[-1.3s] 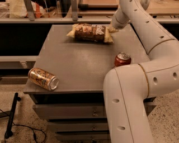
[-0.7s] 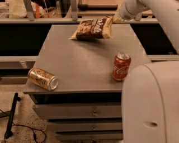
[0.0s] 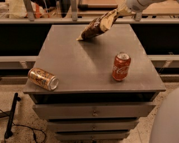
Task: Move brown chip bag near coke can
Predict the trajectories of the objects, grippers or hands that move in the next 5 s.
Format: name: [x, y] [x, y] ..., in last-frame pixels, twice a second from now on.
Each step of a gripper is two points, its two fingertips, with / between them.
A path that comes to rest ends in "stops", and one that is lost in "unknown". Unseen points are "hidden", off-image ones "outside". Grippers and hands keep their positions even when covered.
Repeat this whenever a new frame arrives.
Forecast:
brown chip bag: [98, 25] [102, 23] [101, 23] [102, 23] [110, 25] [111, 28] [113, 30] [120, 35] [140, 45] [163, 56] [178, 73]
red coke can: [121, 67] [121, 67] [121, 67] [121, 67] [121, 67] [121, 67] [121, 67] [121, 67] [121, 67] [124, 72] [124, 71]
robot gripper: [117, 9]/[118, 12] [119, 5]/[121, 8] [118, 4]/[119, 7] [120, 4]/[121, 7] [129, 9]/[129, 12] [132, 12]/[132, 15] [135, 14]/[134, 18] [145, 18]/[144, 22] [169, 22]/[168, 27] outside outside

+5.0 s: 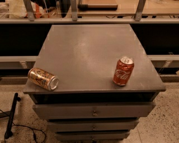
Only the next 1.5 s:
brown chip bag: [178, 73] [177, 77] [162, 108] [148, 137]

